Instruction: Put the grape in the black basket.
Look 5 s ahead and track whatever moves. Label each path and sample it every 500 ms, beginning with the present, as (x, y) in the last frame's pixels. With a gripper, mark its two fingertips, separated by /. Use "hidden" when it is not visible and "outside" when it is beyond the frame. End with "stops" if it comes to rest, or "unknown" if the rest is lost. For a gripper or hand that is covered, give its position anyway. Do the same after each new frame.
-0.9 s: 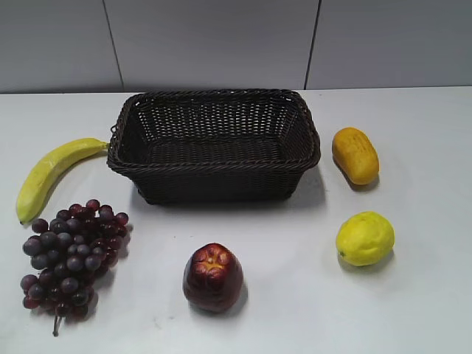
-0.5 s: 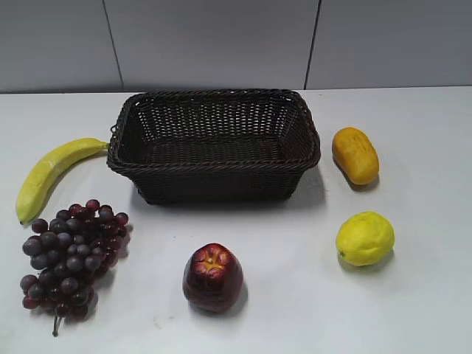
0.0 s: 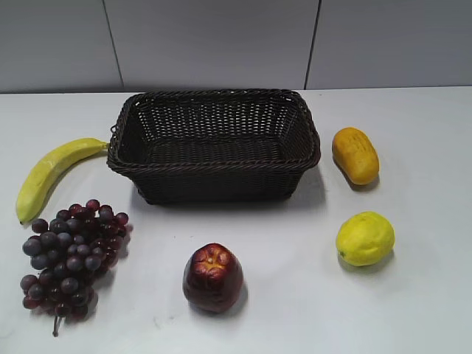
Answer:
bunch of dark purple grapes: (72, 257) (72, 257) (72, 257) (75, 258) (78, 256) (71, 185) (58, 69) (132, 55) (180, 103) (176, 138) (176, 139)
robot's left gripper: outside outside outside/(41, 213) (44, 250)/(87, 258) (66, 249)/(84, 251) (52, 237)/(69, 239) outside outside (186, 94)/(198, 95) (177, 83)/(211, 85) (49, 4)/(90, 12)

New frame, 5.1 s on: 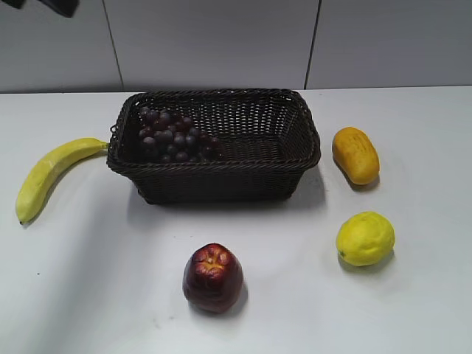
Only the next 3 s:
robot's left gripper: outside/(55, 6) outside outside outside outside outside outside

